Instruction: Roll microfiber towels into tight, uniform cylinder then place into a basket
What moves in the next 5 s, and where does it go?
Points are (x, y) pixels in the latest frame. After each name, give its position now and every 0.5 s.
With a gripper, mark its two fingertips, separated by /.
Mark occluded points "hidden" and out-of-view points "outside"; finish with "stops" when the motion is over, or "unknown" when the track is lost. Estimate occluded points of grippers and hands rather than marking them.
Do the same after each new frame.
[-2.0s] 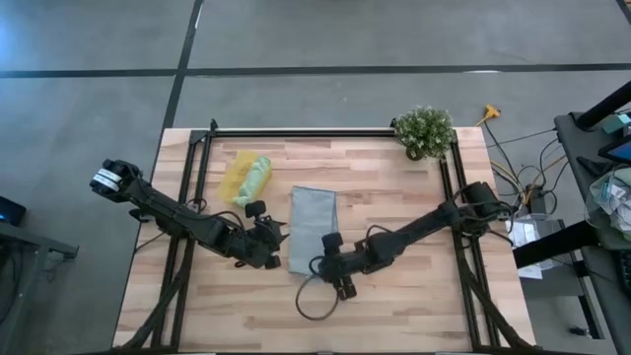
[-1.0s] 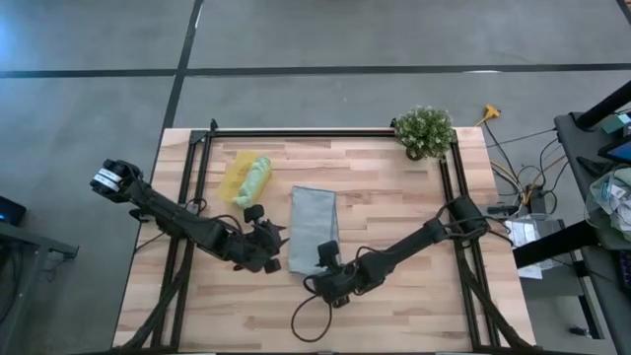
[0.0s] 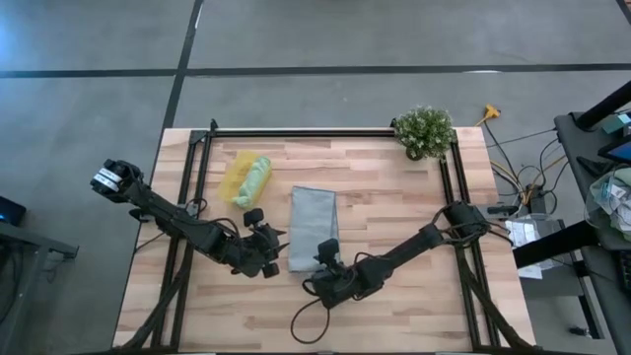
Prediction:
gray microfiber towel: (314, 231) (314, 231) (318, 233) (324, 235) (328, 237) (330, 237) (332, 239) (333, 240) stops
robot's right gripper: (316, 268)/(314, 256) (317, 264)/(317, 263) (325, 257)/(325, 257) (347, 254)/(347, 254) (354, 254)/(354, 254) (357, 259)/(357, 259) (358, 260)/(358, 258) (358, 268)/(357, 265) (363, 266)/(363, 264) stops

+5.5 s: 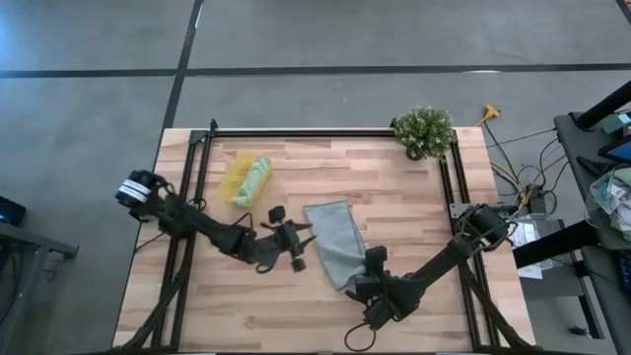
robot's left gripper: (313, 225)/(316, 233) (337, 208)/(341, 216) (350, 210)/(351, 218) (350, 211)/(352, 218) (346, 199)/(349, 206) (353, 217)/(354, 224) (347, 204)/(349, 211) (346, 204)/(349, 211) (334, 203)/(337, 210) (321, 199)/(323, 206) (319, 200)/(322, 207)
robot's right gripper: (364, 270)/(363, 262) (365, 281)/(364, 274) (365, 281)/(364, 277) (366, 283)/(365, 280) (366, 282)/(365, 279) (367, 281)/(366, 279) (367, 281)/(366, 278) (373, 276)/(372, 273) (353, 288)/(353, 284) (343, 283)/(341, 274) (338, 281)/(336, 276)

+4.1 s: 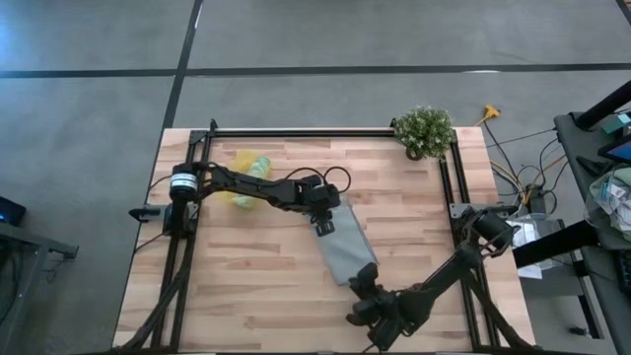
robot's left gripper: (328, 202)/(331, 209) (321, 199)/(323, 206) (319, 200)/(322, 207) (318, 200)/(321, 207) (319, 206)/(321, 213) (311, 214)/(313, 221) (315, 247)/(316, 255) (318, 268)/(317, 277) (317, 281)/(315, 290) stops
robot's right gripper: (350, 285)/(349, 279) (341, 285)/(338, 277) (336, 282)/(334, 277) (340, 289)/(340, 289) (344, 294)/(344, 294) (351, 303)/(348, 297) (373, 271)/(372, 266) (376, 271)/(374, 265) (375, 267)/(372, 263) (376, 268)/(372, 264) (367, 263)/(367, 262)

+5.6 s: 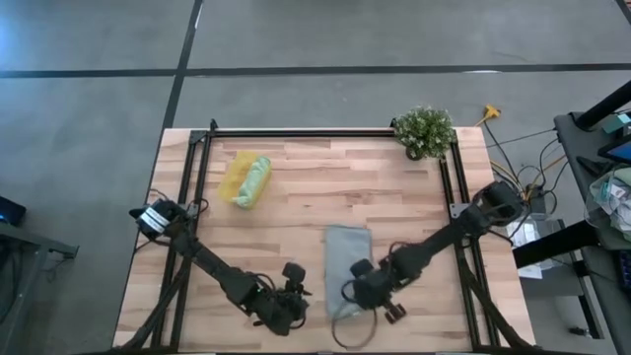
robot's left gripper: (312, 294)/(310, 302) (313, 302)/(311, 311) (320, 306)/(317, 314) (326, 297)/(323, 305) (335, 293)/(333, 301) (338, 292)/(336, 300) (325, 277)/(325, 280) (328, 293)/(327, 297) (336, 314)/(333, 322) (348, 303)/(345, 310) (337, 290)/(334, 298)

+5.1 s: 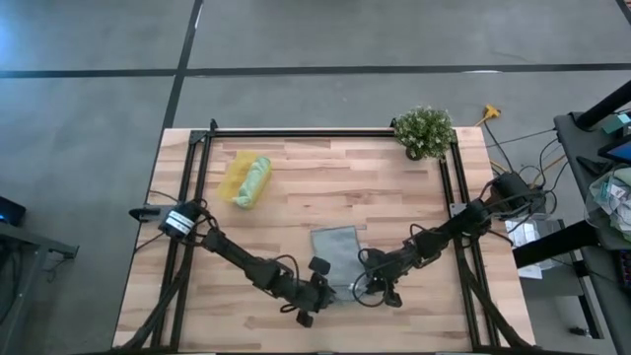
robot's left gripper: (336, 292)/(333, 300) (335, 297)/(332, 305) (334, 301)/(330, 307) (337, 293)/(331, 301) (345, 297)/(337, 305) (337, 296)/(332, 302) (332, 300)/(332, 300) (329, 295)/(329, 295) (321, 285)/(321, 285) (318, 281)/(318, 281) (321, 287)/(321, 287)

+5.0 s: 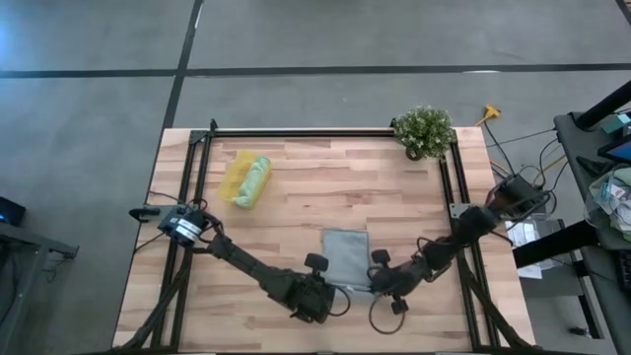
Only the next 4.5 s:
robot's left gripper: (321, 286)/(321, 286) (323, 292)/(323, 292) (324, 292)/(324, 293) (325, 292)/(325, 292) (325, 292)/(325, 292) (326, 292)/(326, 293) (325, 292)/(325, 292) (325, 293)/(324, 295) (329, 297)/(326, 304) (338, 302)/(336, 310)
robot's right gripper: (372, 292)/(372, 292) (373, 290)/(371, 286) (373, 288)/(369, 277) (374, 303)/(370, 294) (365, 297)/(360, 290) (361, 296)/(357, 286) (363, 299)/(363, 298) (362, 306)/(362, 306) (360, 310)/(360, 310) (359, 301)/(359, 301)

